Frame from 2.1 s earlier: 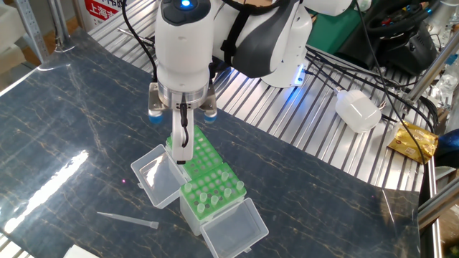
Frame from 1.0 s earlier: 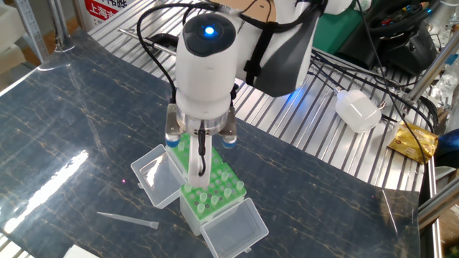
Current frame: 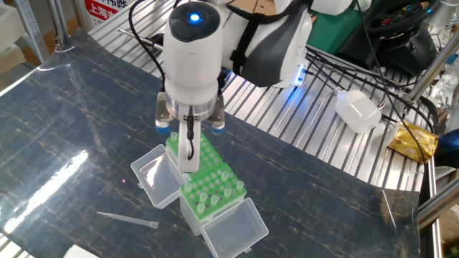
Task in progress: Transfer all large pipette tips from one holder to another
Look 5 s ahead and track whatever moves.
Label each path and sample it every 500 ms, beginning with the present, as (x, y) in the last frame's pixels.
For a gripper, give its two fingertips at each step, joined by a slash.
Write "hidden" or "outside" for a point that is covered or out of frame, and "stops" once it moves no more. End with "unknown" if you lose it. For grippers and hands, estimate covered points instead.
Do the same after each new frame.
gripper: (189, 138)/(189, 169) (187, 137)/(187, 167) (188, 137)/(187, 167) (184, 136)/(184, 165) (185, 136)/(184, 166) (184, 136)/(184, 166) (184, 136)/(184, 166) (185, 136)/(182, 165) (186, 131)/(184, 161) stops

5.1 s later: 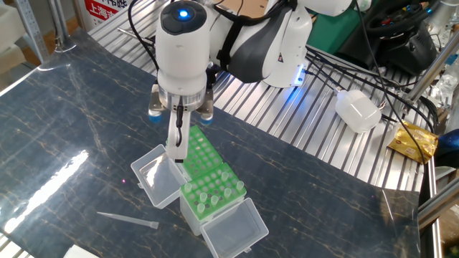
large translucent pipette tip: hidden hidden hidden hidden hidden hidden (184, 148) (184, 143) (187, 138) (190, 135) (194, 132)
gripper: (184, 132)/(181, 160) (184, 132)/(181, 160) (184, 132)/(181, 160) (184, 132)/(181, 160) (183, 144)/(183, 146) (187, 136)/(187, 138) (188, 131)/(188, 133) (188, 124)/(188, 127) (191, 111)/(191, 114) (192, 106)/(192, 108) (196, 107)/(196, 109)

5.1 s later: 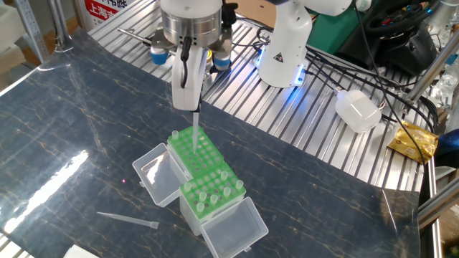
large translucent pipette tip: (195, 131) (201, 140) (203, 148) (203, 155) (203, 159) (202, 162) (201, 164) (201, 169) (202, 176) (201, 178) (201, 180)
gripper: (197, 108)/(197, 110) (203, 115)/(203, 117) (204, 123)/(204, 126) (205, 132)/(204, 134) (204, 135)/(203, 138) (204, 135)/(204, 138) (203, 138)/(203, 141) (202, 146)/(202, 148) (204, 154)/(204, 157) stops

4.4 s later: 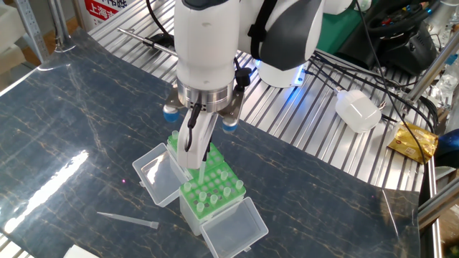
large translucent pipette tip: (202, 178) (201, 180) (201, 188) (201, 192) stops
gripper: (205, 155)/(204, 157) (205, 155)/(204, 157) (205, 155)/(204, 157) (205, 155)/(204, 157) (205, 136)/(198, 167) (198, 131)/(197, 162) (186, 123)/(194, 152) (175, 121)/(189, 148) (172, 121)/(188, 147) (170, 122)/(187, 146) (167, 122)/(186, 145)

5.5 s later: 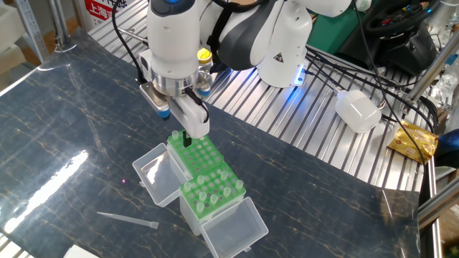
large translucent pipette tip: (176, 148) (176, 148) (176, 148) (176, 148) (176, 148) (176, 147) (176, 146) (178, 143) (180, 135) (179, 127) (179, 119)
gripper: (169, 122)/(187, 144) (169, 122)/(188, 144) (169, 123)/(188, 145) (169, 125)/(187, 146) (168, 125)/(187, 146) (168, 125)/(187, 146) (168, 125)/(187, 146) (178, 133)/(179, 135) (182, 122)/(184, 124) (181, 112)/(183, 114) (180, 106)/(181, 108)

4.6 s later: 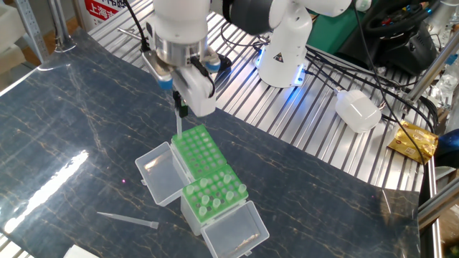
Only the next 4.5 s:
large translucent pipette tip: (179, 125) (179, 118) (181, 112) (188, 115) (196, 118) (204, 124) (208, 133) (209, 138) (211, 145) (213, 151)
gripper: (181, 111)/(182, 113) (180, 105)/(181, 107) (181, 96)/(182, 98) (185, 95)/(187, 98) (196, 98)/(197, 100) (205, 103)/(205, 106) (209, 110)/(208, 112) (211, 114)/(211, 117) (214, 122)/(214, 124) (217, 129)/(216, 131)

